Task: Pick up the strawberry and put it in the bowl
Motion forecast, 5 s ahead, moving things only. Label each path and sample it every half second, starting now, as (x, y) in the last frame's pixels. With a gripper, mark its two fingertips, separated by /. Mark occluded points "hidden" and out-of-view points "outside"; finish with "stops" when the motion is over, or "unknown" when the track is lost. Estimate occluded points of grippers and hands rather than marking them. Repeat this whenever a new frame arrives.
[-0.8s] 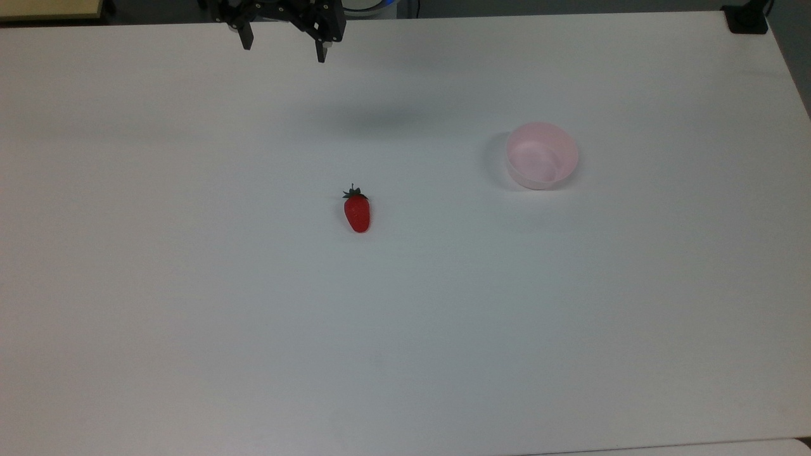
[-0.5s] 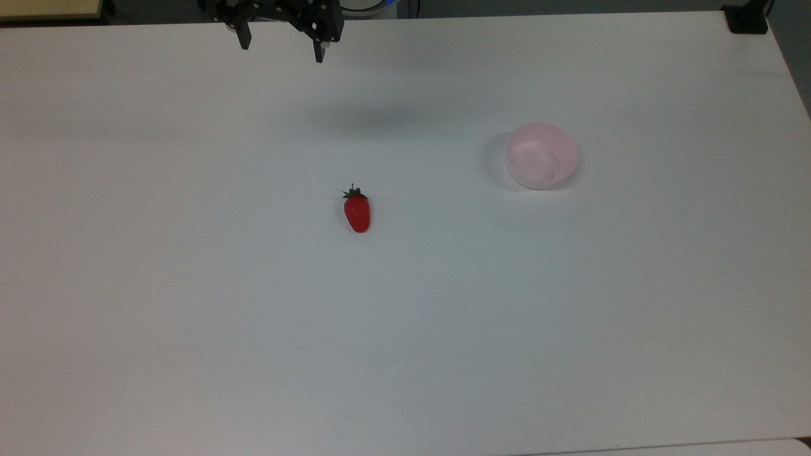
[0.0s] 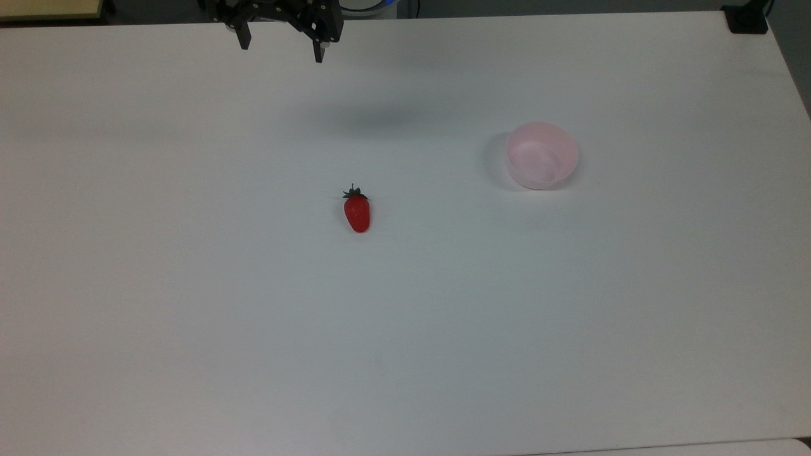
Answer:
red strawberry: (357, 210) (357, 210) (357, 210) (357, 210) (357, 210) (374, 201) (407, 183) (503, 136) (527, 143) (538, 159) (547, 164)
black two-finger gripper: (245, 49)/(318, 62) (246, 70)/(319, 83) (291, 143)/(358, 150) (333, 190)/(394, 192) (333, 209)/(385, 209) (354, 203)/(394, 202) (391, 189)/(421, 186) (489, 144)/(517, 135) (512, 152)/(541, 142) (513, 159)/(554, 147) (491, 153)/(548, 142)

